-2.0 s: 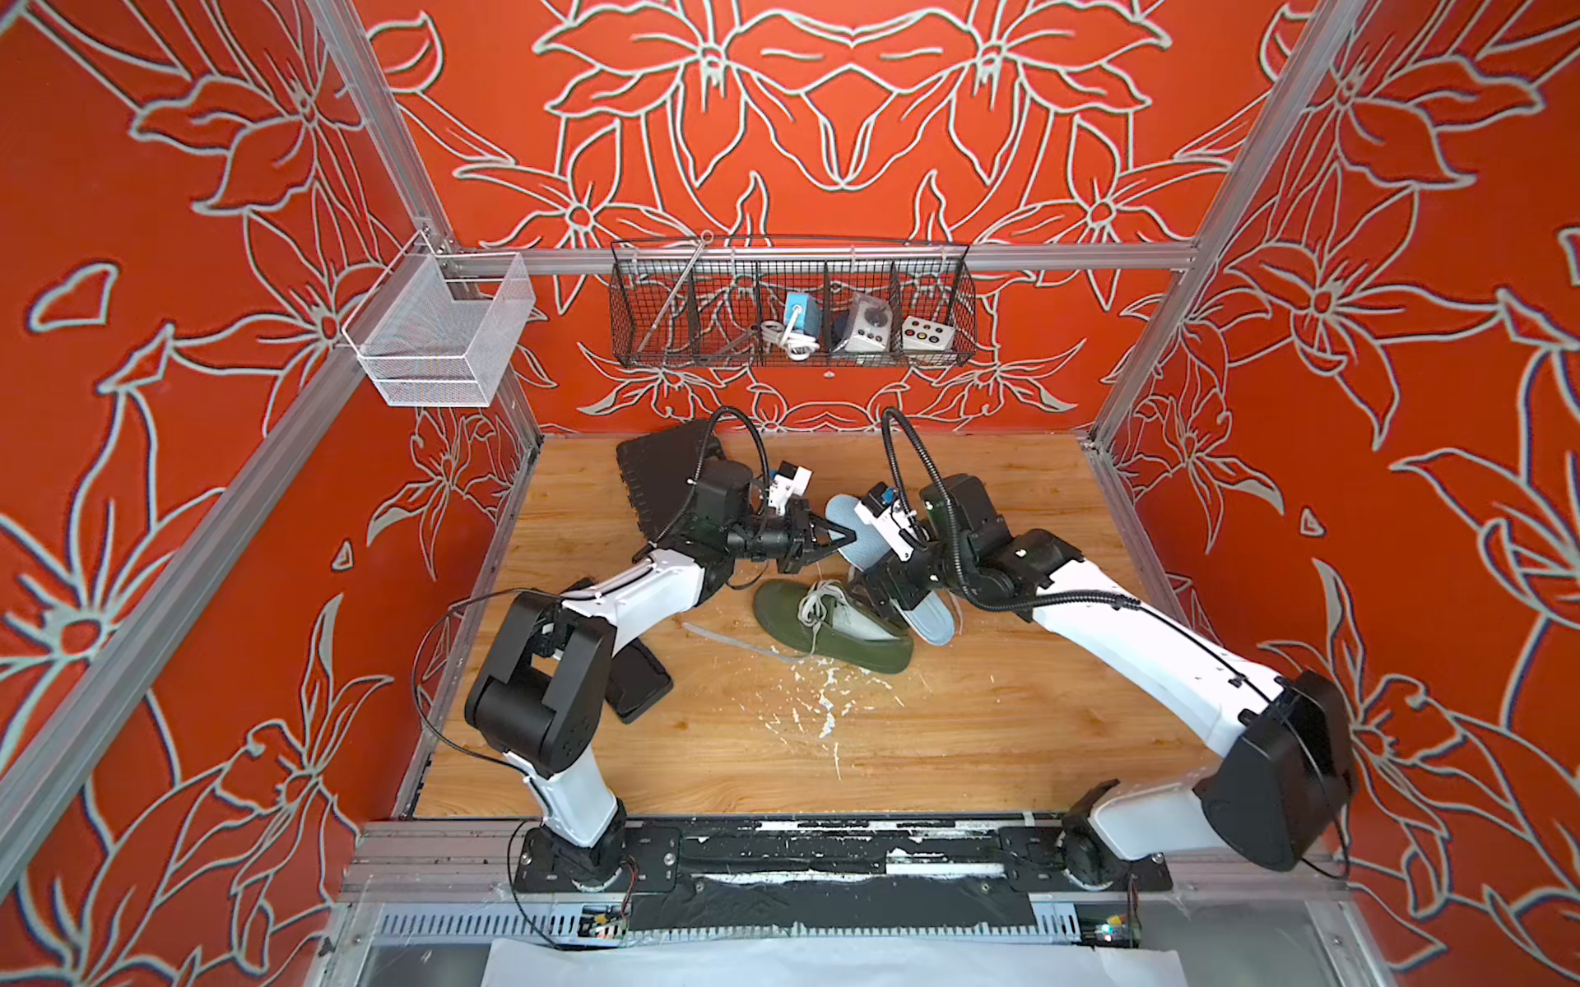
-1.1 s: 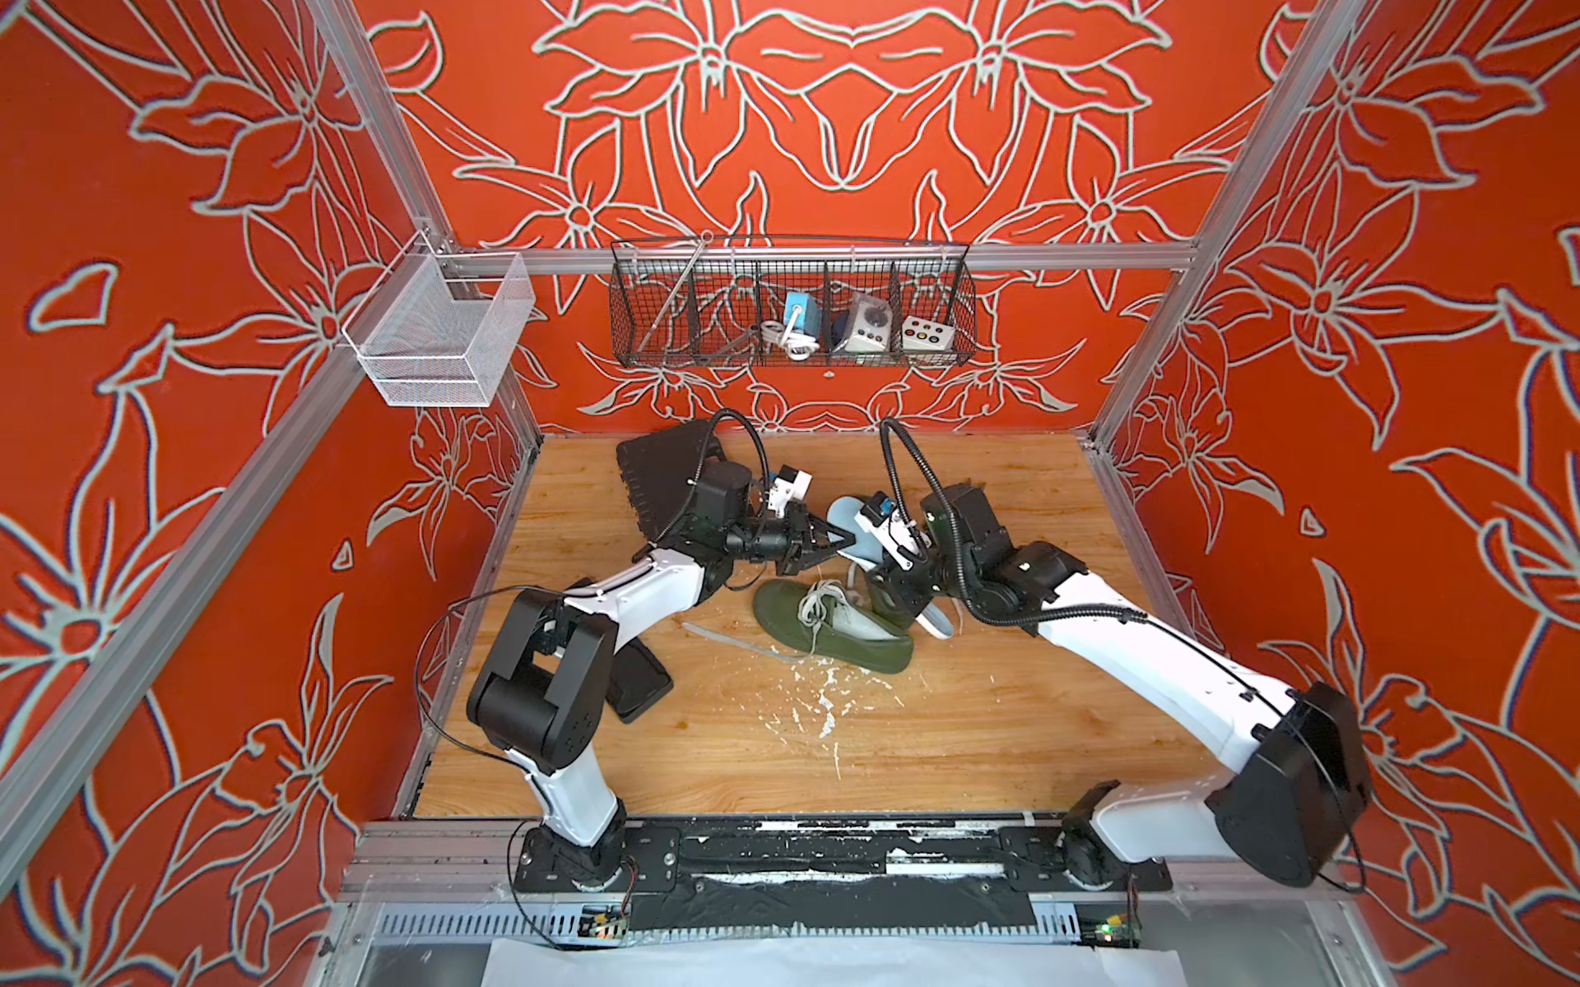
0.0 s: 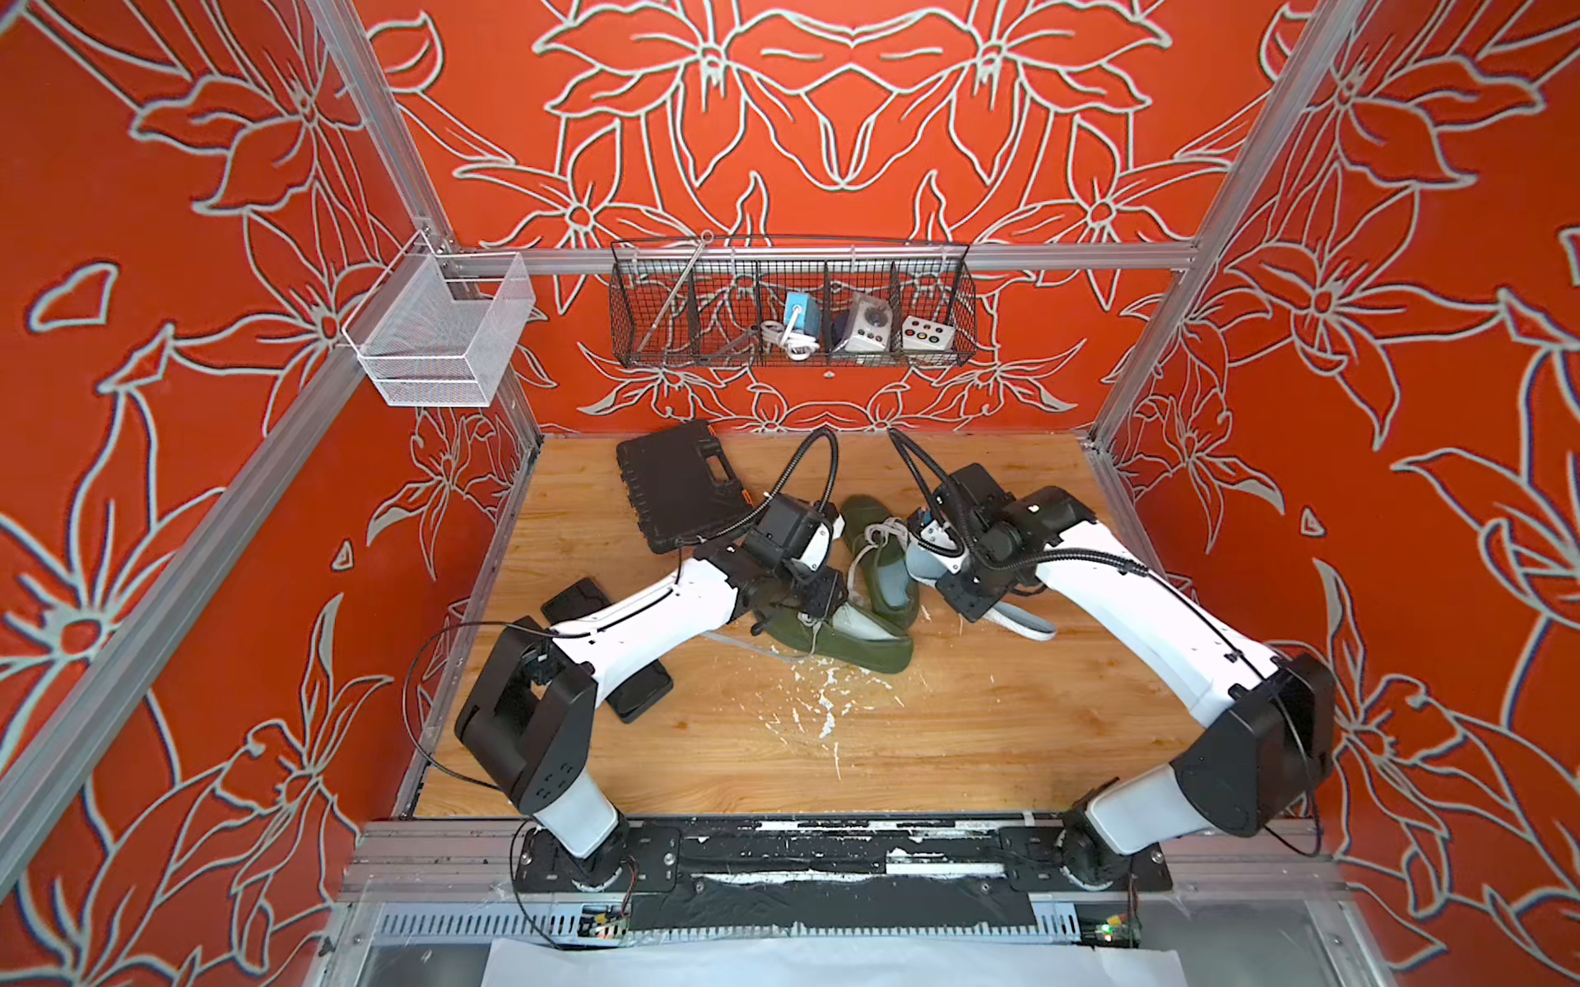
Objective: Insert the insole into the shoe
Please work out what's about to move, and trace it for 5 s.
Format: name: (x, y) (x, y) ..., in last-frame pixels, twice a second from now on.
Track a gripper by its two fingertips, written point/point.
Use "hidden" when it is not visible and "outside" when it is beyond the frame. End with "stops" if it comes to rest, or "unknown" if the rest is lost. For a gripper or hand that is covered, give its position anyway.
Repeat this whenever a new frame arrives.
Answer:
light blue-grey insole: (975, 590) (977, 590) (977, 592) (966, 609) (935, 629) (901, 638) (890, 637) stops
right gripper: (948, 597)/(965, 582) (951, 597)/(968, 582) (952, 599)/(969, 584) (943, 619)/(960, 604) (917, 645)/(930, 629) (890, 659)/(900, 641) (878, 661)/(888, 642) (871, 661)/(881, 642) (863, 659)/(875, 642) stops

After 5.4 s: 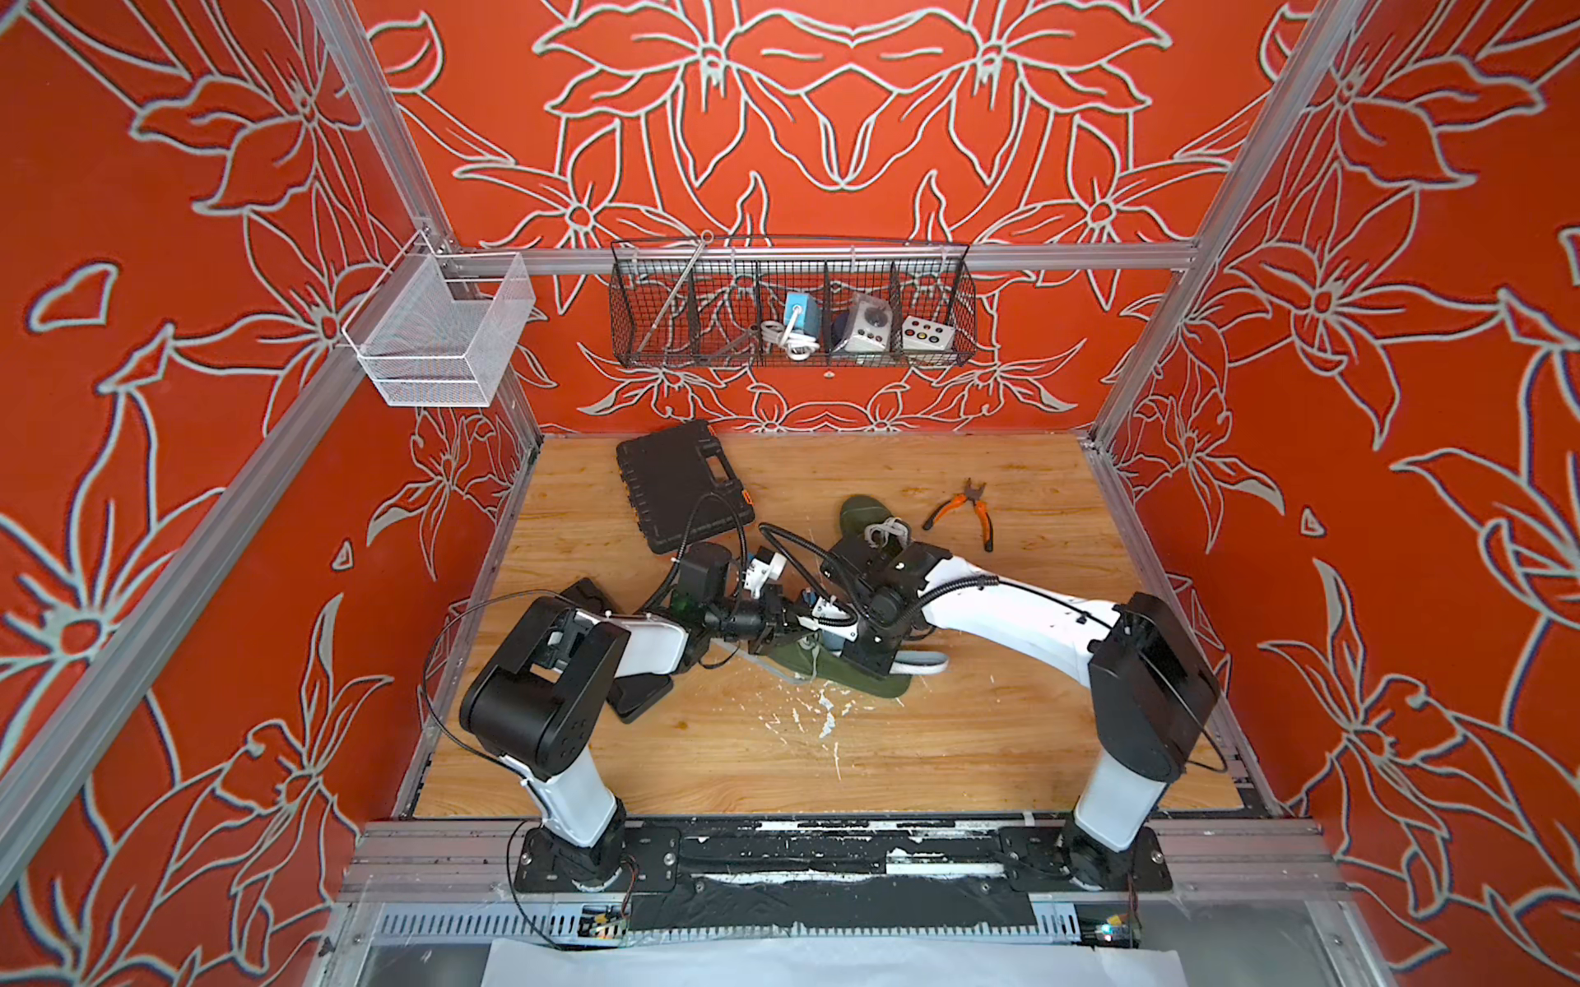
right gripper: (854, 656)/(866, 642) (858, 668)/(871, 652) (857, 665)/(870, 651) (865, 666)/(877, 651) (861, 662)/(873, 647) (853, 657)/(866, 643) (854, 664)/(868, 649) (867, 675)/(881, 660) (882, 687)/(897, 672) stops

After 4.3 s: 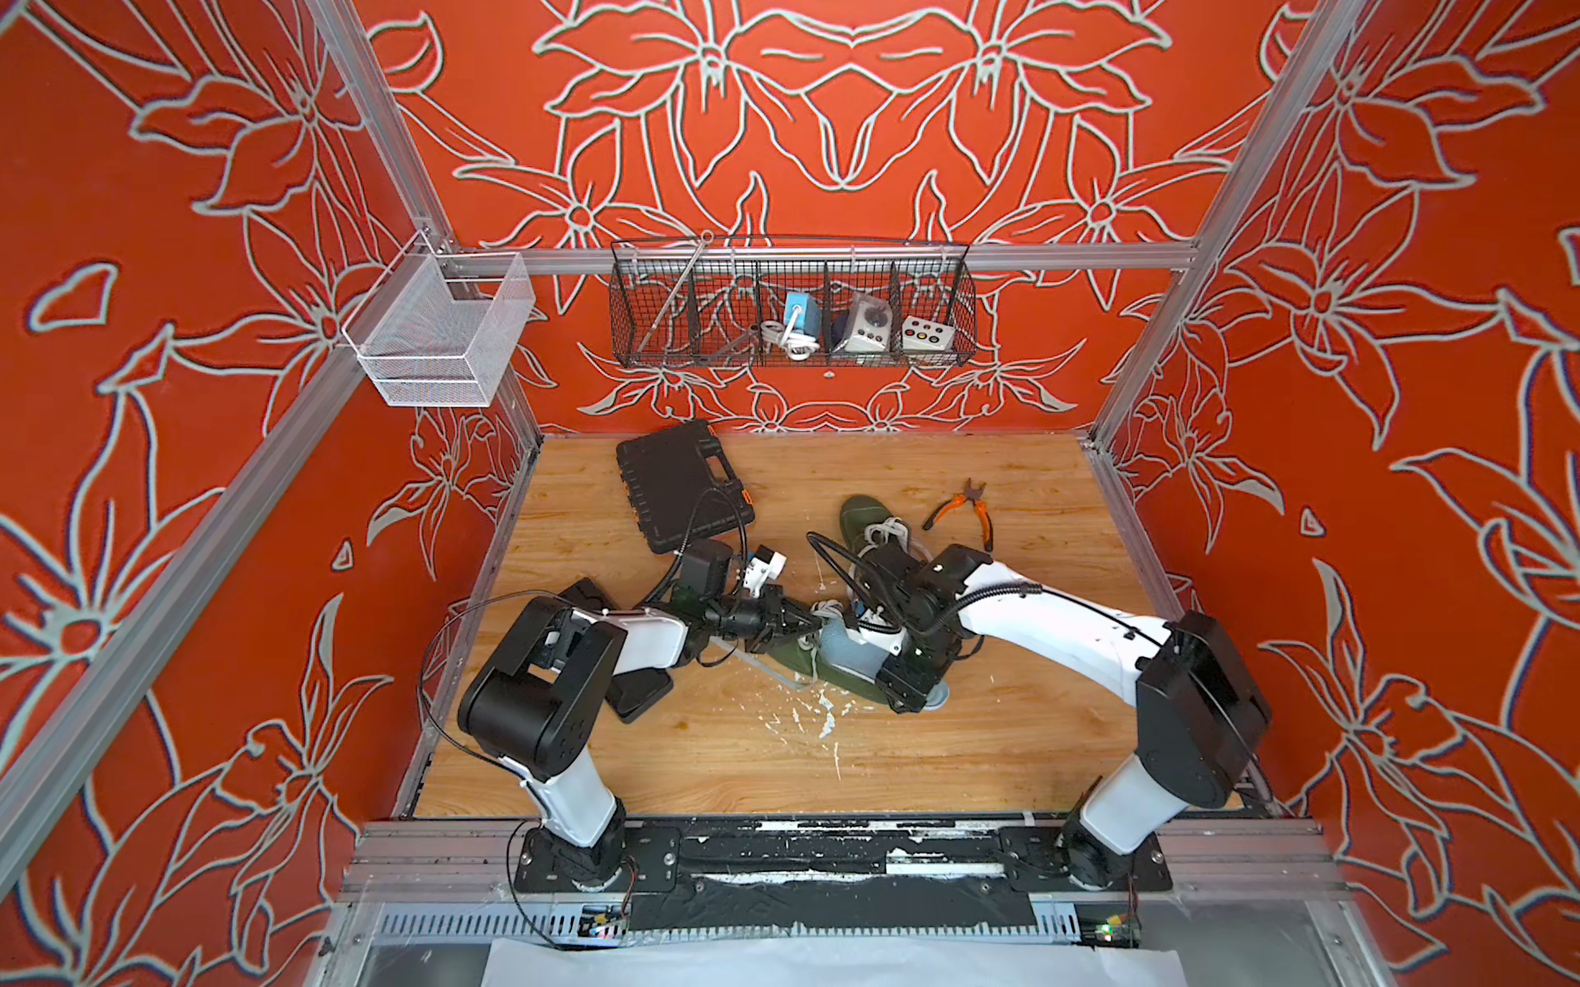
light blue-grey insole: (879, 664) (879, 664) (874, 657) (862, 650) (854, 644) (846, 642) stops
right gripper: (891, 693)/(906, 679) (891, 689)/(906, 674) (886, 678)/(901, 664) (874, 665)/(889, 653) (864, 661)/(879, 649) (854, 657)/(869, 647) (858, 662)/(872, 652) stops

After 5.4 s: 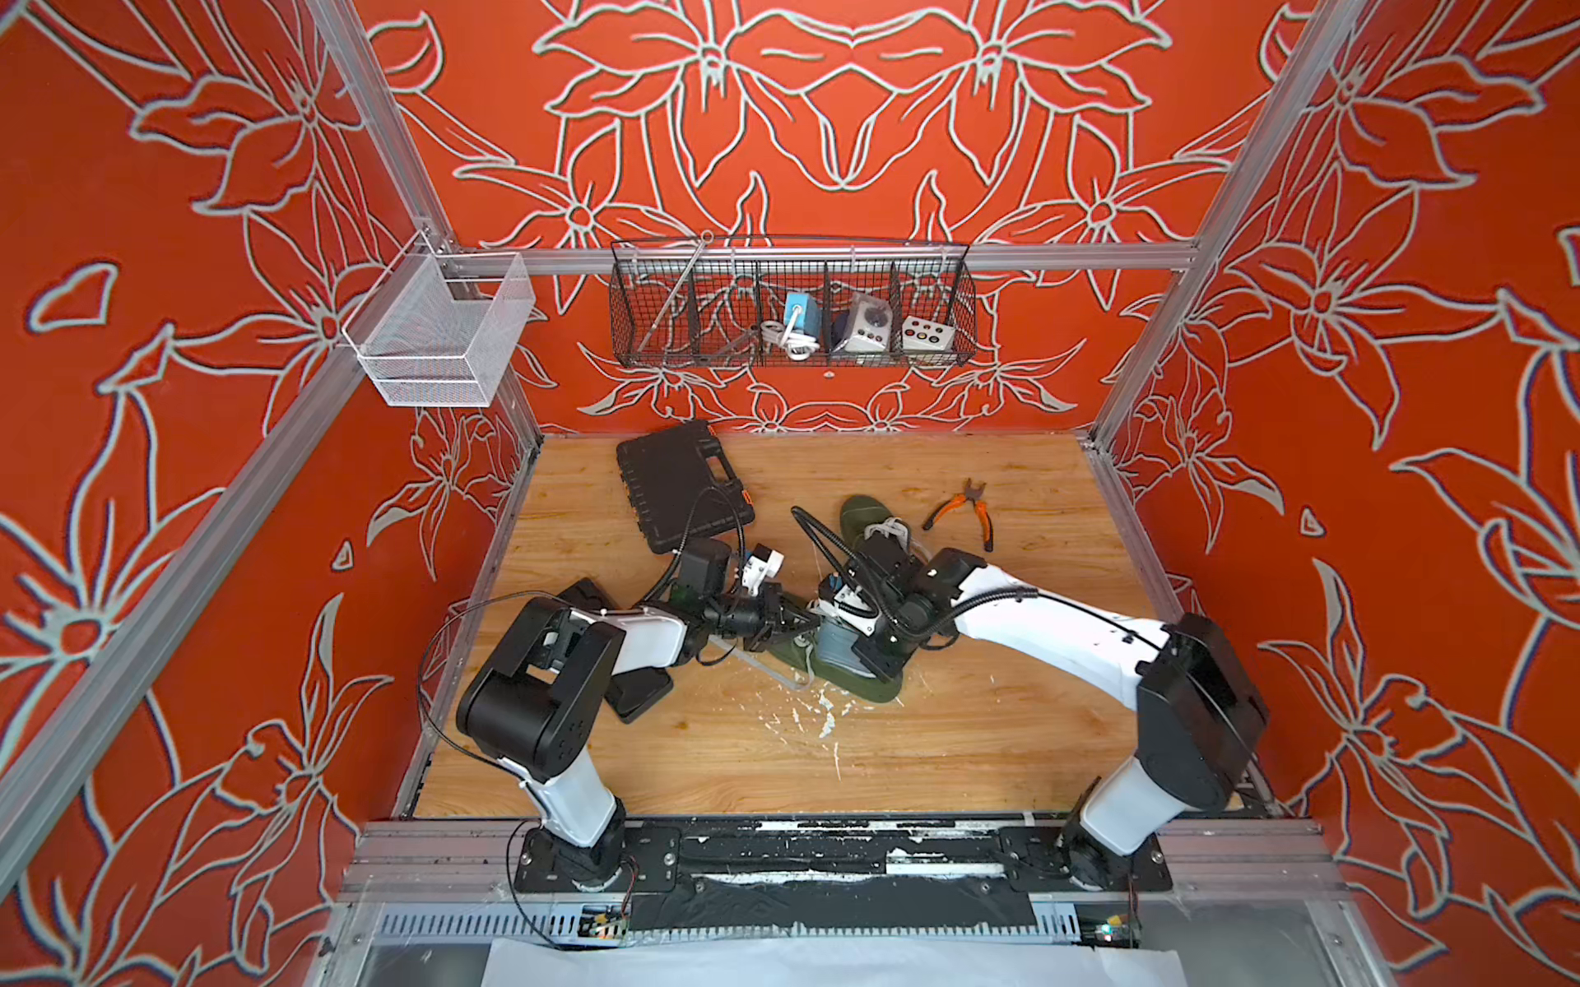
light blue-grey insole: (839, 646) (837, 646) (834, 646) (834, 646) (834, 646) (834, 646) (834, 646) (834, 646) (834, 644) (834, 644) (818, 614)
green shoe with white laces: (827, 649) (827, 649) (827, 649) (827, 649) (827, 647) (827, 646) (827, 646) (827, 646) (827, 646) (827, 644) (813, 609)
left gripper: (817, 617)/(815, 624) (817, 619)/(815, 627) (817, 619)/(815, 627) (818, 617)/(815, 625) (819, 607)/(815, 616) (812, 600)/(807, 609) (810, 605)/(805, 617) (832, 639)/(822, 649) (805, 592)/(797, 605) (753, 609)/(746, 622) (753, 609)/(746, 619)
right gripper: (864, 666)/(879, 659) (866, 674)/(879, 666) (874, 683)/(886, 676) (871, 681)/(883, 674) (867, 669)/(880, 661) (857, 651)/(872, 649) (901, 632)/(916, 637) (911, 634)/(926, 639) (876, 642)/(891, 649) (827, 629)/(842, 634) (813, 601)/(828, 609)

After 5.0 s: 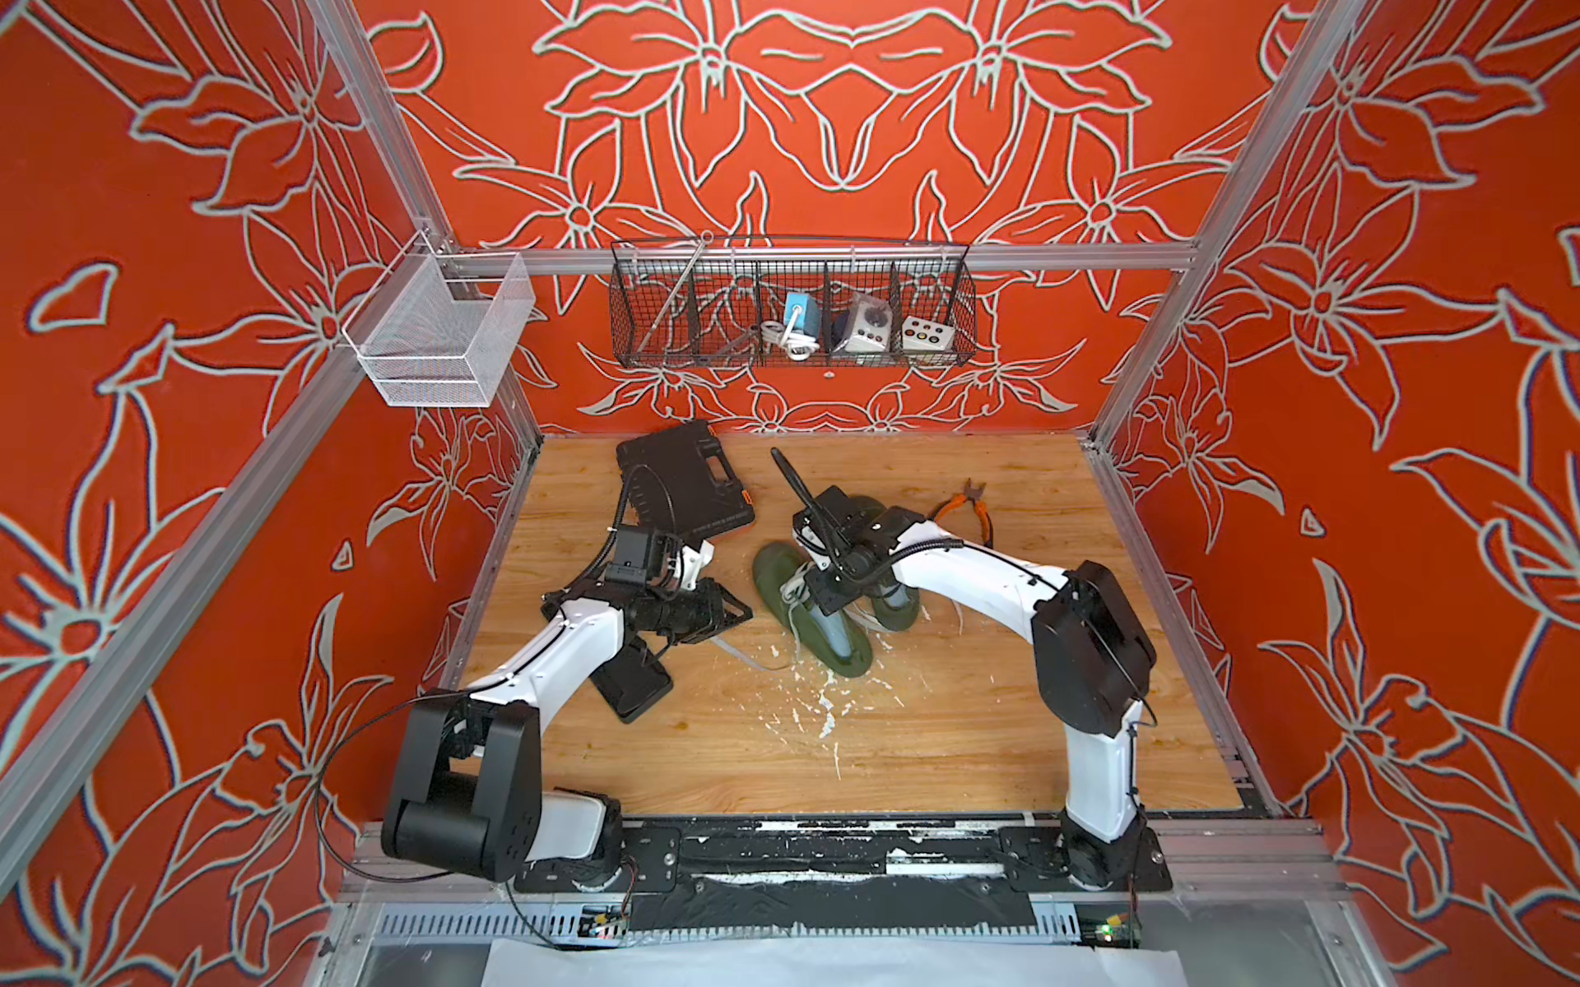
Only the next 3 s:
light blue-grey insole: (817, 612) (823, 589) (827, 575) stops
green shoe with white laces: (812, 607) (818, 585) (822, 572) stops
left gripper: (753, 609)/(746, 619) (755, 609)/(747, 619) (741, 567)/(763, 590) (723, 553)/(714, 600) (674, 582)/(681, 639) stops
right gripper: (812, 600)/(827, 607) (820, 572)/(835, 581) (830, 557)/(847, 571) (933, 563)/(941, 602) (1022, 577)/(1128, 592) (1019, 585)/(1122, 599) (1017, 590)/(1118, 602)

